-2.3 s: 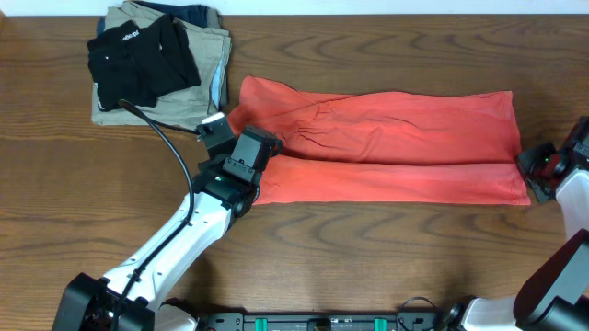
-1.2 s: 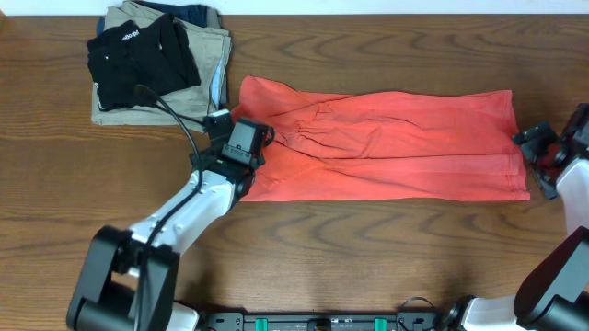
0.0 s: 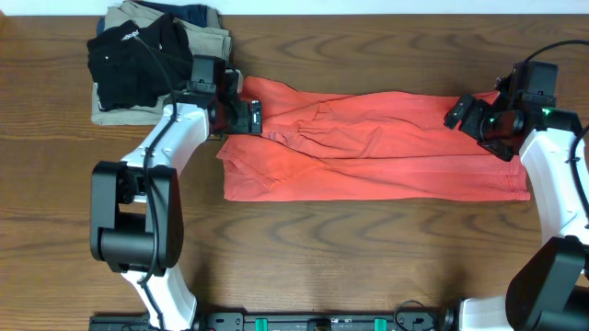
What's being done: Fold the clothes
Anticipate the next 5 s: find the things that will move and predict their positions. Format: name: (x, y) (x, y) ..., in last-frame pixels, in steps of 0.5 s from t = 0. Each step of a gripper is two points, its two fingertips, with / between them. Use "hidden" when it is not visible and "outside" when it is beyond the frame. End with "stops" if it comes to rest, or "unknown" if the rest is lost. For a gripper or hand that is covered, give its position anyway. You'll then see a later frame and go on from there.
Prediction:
red t-shirt: (374, 145) (374, 145) (373, 145) (373, 147) (373, 149) (373, 149) (373, 149) (373, 149) (373, 149) (373, 150) (374, 158)
left gripper: (259, 130)/(258, 104) (260, 131)/(259, 110) (248, 123)/(248, 113) (246, 117)/(246, 108) (243, 114)/(243, 106) (244, 115)/(244, 108) (244, 115)/(244, 108) (244, 115)/(244, 108) (243, 114)/(243, 107) (240, 117)/(240, 109) (238, 139)/(238, 131)
right gripper: (447, 124)/(495, 154) (447, 124)/(495, 155) (449, 125)/(496, 154) (457, 114)/(502, 142) (472, 98)/(507, 119) (479, 94)/(504, 108) (482, 99)/(502, 112) (485, 104)/(500, 115) (489, 101)/(500, 109) (512, 90)/(519, 97) (519, 108)/(525, 115)

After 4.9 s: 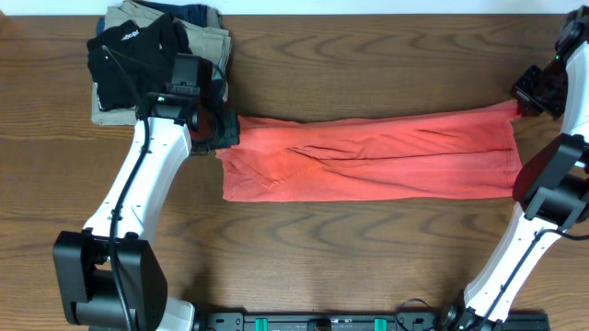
red t-shirt: (374, 157) (374, 161) (375, 163) (375, 163) (375, 163) (362, 164) (348, 165) (348, 165) (348, 165) (346, 169) (378, 163)
left gripper: (237, 135)/(237, 128) (239, 153)/(238, 145) (237, 172)/(237, 165) (241, 173)/(238, 152) (272, 172)/(271, 154) (247, 174)/(244, 160) (221, 177)/(216, 165) (225, 169)/(215, 146) (225, 171)/(216, 147) (226, 174)/(217, 151) (227, 175)/(219, 152)
right gripper: (516, 103)/(523, 110) (531, 127)/(536, 132) (534, 136)/(538, 142) (524, 127)/(547, 145) (475, 132)/(484, 154) (463, 133)/(473, 154) (452, 134)/(463, 154) (483, 124)/(521, 152) (477, 136)/(502, 160) (473, 155)/(486, 162) (510, 138)/(522, 142)

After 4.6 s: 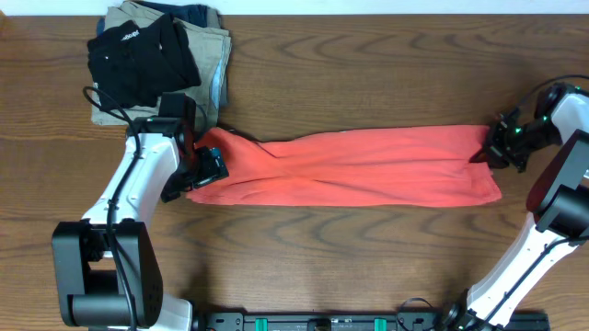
red t-shirt: (346, 169) (387, 162) (364, 165) (350, 166) stops
right gripper: (472, 159)/(482, 162) (520, 133)/(532, 137) (460, 132)/(472, 134) (408, 134)/(426, 135) (388, 136)/(420, 139) (394, 143)/(433, 146) (398, 169)/(430, 169) (398, 169)/(426, 168) (387, 151)/(429, 153) (404, 148)/(431, 148) (397, 165)/(413, 163)

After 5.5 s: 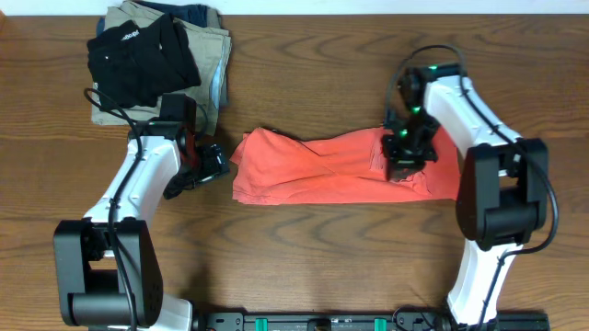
red t-shirt: (350, 166) (350, 166) (350, 166) (348, 167) (347, 168) (346, 172) (346, 172) (346, 172) (346, 172) (350, 173) (325, 171)
left gripper: (228, 171)/(219, 146) (228, 171)/(219, 146) (229, 170)/(219, 145) (229, 170)/(219, 145) (229, 170)/(220, 145) (229, 169)/(221, 144) (231, 167)/(224, 143) (244, 158)/(240, 131) (260, 154)/(257, 133) (267, 164)/(262, 151) (245, 161)/(242, 153)
right gripper: (389, 178)/(406, 177) (384, 173)/(410, 172) (403, 160)/(443, 164) (398, 177)/(427, 179) (392, 194)/(411, 195) (394, 197)/(414, 199) (405, 164)/(445, 174) (456, 154)/(502, 183) stops

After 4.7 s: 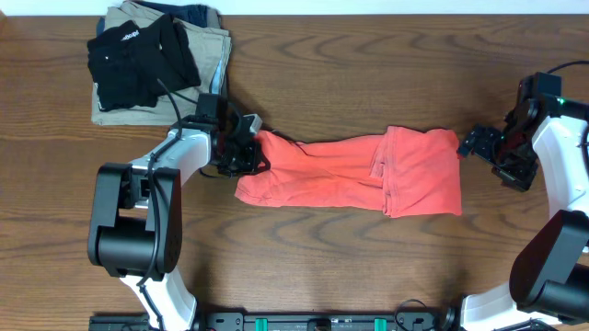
red t-shirt: (351, 173) (303, 169) (292, 166) (318, 165) (322, 165) (326, 165) (329, 165) (332, 166) (335, 167) (338, 168) (344, 175)
left gripper: (268, 166)/(264, 160) (226, 155)/(223, 148) (237, 151)/(235, 142) (303, 158)/(304, 149) (326, 161)/(327, 152) (333, 164)/(335, 154) (340, 166)/(343, 157) (347, 169)/(350, 159) (355, 175)/(358, 166) (363, 181)/(366, 172) (368, 178)/(371, 168)

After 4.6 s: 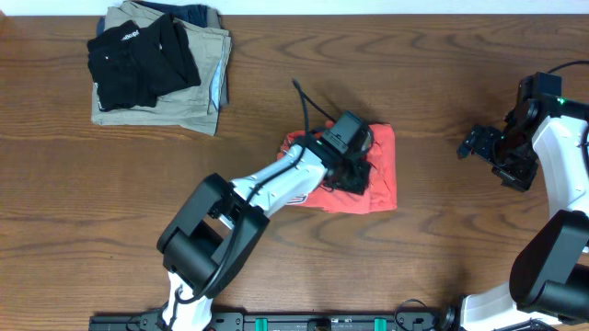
red t-shirt: (339, 168) (344, 176) (349, 182) (349, 182) (357, 184) (362, 186) (362, 186) (362, 186) (364, 186) (376, 189) (388, 192)
left gripper: (364, 182)/(367, 173) (368, 177)/(371, 168) (373, 173)/(375, 164) (377, 176)/(380, 166) (390, 182)/(392, 172) (392, 192)/(397, 172) (358, 175)/(362, 150) (313, 150)/(313, 122) (301, 152)/(294, 128) (320, 165)/(318, 144) (339, 177)/(342, 160)

